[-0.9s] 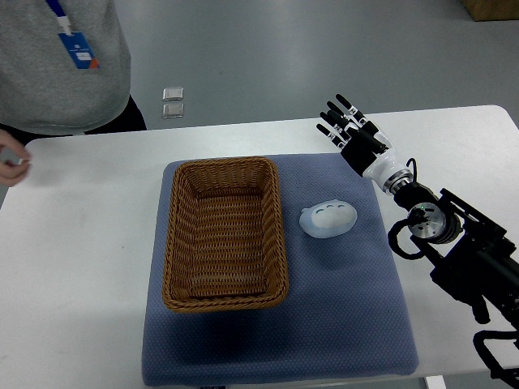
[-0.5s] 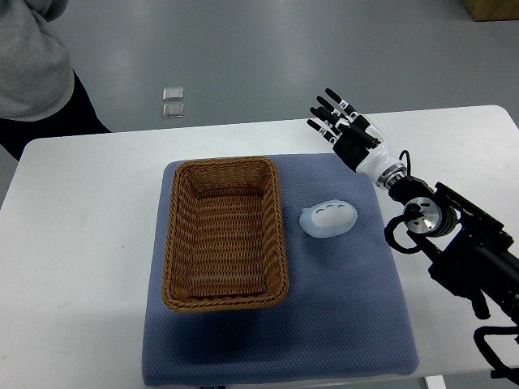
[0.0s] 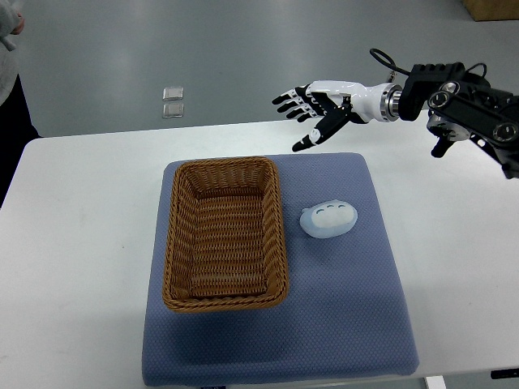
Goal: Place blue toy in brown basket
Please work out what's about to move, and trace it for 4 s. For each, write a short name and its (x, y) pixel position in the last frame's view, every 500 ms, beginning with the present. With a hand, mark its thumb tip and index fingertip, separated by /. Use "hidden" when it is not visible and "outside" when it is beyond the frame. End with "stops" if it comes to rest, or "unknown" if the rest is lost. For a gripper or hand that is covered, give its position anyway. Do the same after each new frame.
light blue plush toy: (328, 219) (328, 219) (328, 219) (308, 218) (259, 217) (209, 215) (201, 220) (207, 227) (213, 241)
black and white robot hand (right): (295, 148)/(273, 102) (324, 192)/(290, 153) (343, 227)/(303, 192) (325, 237)/(289, 203) (275, 231)/(244, 199) (224, 225)/(199, 194) (216, 230)/(191, 200) (216, 197)/(184, 154) (290, 95)/(261, 49)

